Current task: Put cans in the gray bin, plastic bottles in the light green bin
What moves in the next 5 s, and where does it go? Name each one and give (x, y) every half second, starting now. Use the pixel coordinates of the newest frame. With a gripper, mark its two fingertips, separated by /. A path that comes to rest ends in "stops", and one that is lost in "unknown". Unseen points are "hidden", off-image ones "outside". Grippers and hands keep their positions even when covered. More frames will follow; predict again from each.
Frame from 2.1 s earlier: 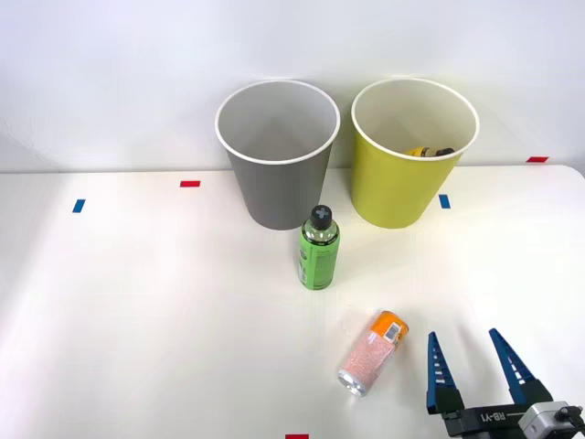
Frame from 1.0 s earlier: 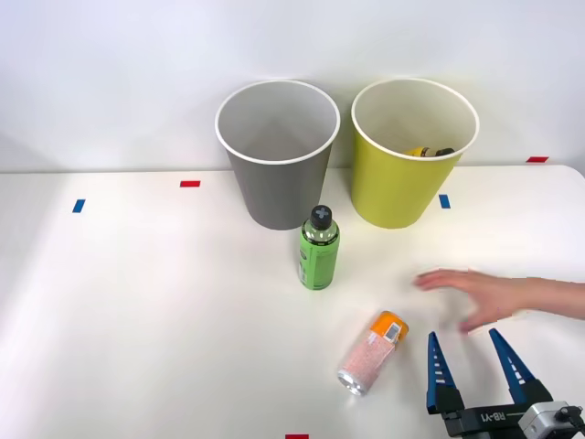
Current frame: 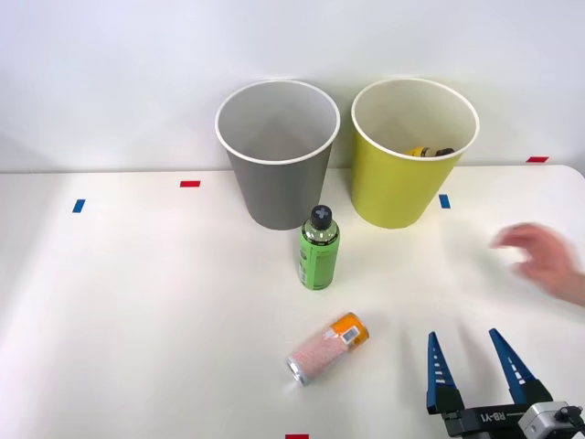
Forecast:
robot's right gripper: (436, 336)/(491, 333) (436, 336)/(491, 333) (436, 336)/(491, 333) (436, 337)/(490, 334) (440, 339)/(493, 332) (434, 313)/(488, 305) (436, 317)/(490, 316) (426, 319)/(492, 337) (412, 329)/(475, 357) (389, 330)/(444, 369) (369, 329)/(418, 377)

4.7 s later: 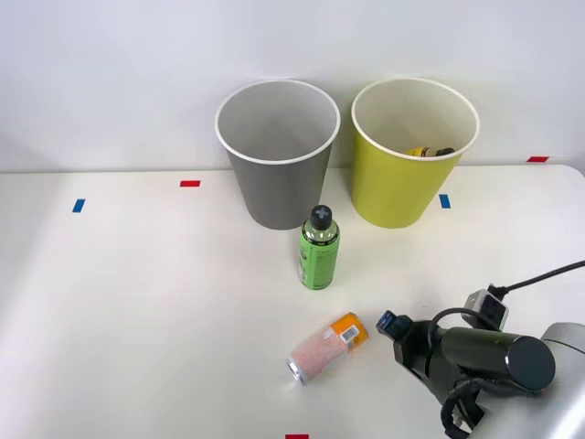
pink and orange can: (327, 348) (327, 348) (331, 352) (335, 355) (339, 359) (341, 363) (343, 367) (350, 369) (358, 370) (367, 367) (407, 310)
robot's right gripper: (384, 331)/(437, 374) (367, 330)/(416, 375) (346, 333)/(396, 378) (331, 330)/(376, 376) (319, 324)/(361, 372) (327, 326)/(369, 374) (335, 330)/(377, 378) (336, 333)/(376, 376) (361, 357)/(370, 363) (366, 337)/(373, 342) (402, 275)/(408, 276)

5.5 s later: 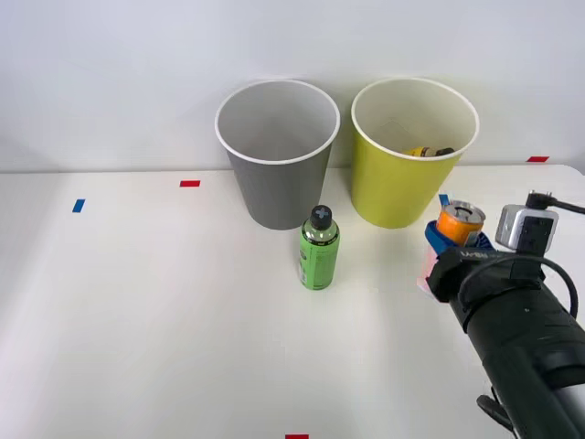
pink and orange can: (450, 249) (420, 152) (369, 86) (312, 66) (285, 75) (280, 95) hidden hidden hidden hidden hidden
robot's right gripper: (445, 223)/(451, 224) (435, 127)/(442, 127) (363, 51)/(370, 51) (293, 34)/(299, 34) (272, 37)/(277, 36) (248, 41)/(295, 31) (238, 38)/(302, 25) (281, 29)/(345, 12) (360, 80)/(426, 68) (439, 182)/(504, 179) (469, 225)/(533, 231)

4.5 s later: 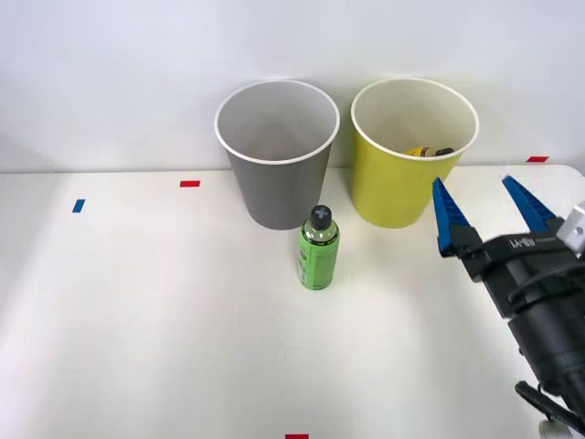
robot's right gripper: (443, 186)/(508, 184) (470, 226)/(535, 232) (496, 260)/(567, 267) (503, 295)/(583, 296) (495, 316)/(577, 317) (482, 335)/(562, 337) (451, 362)/(523, 362) (438, 379)/(510, 378) (416, 384)/(488, 374) (411, 391)/(484, 381) (412, 392)/(486, 382)

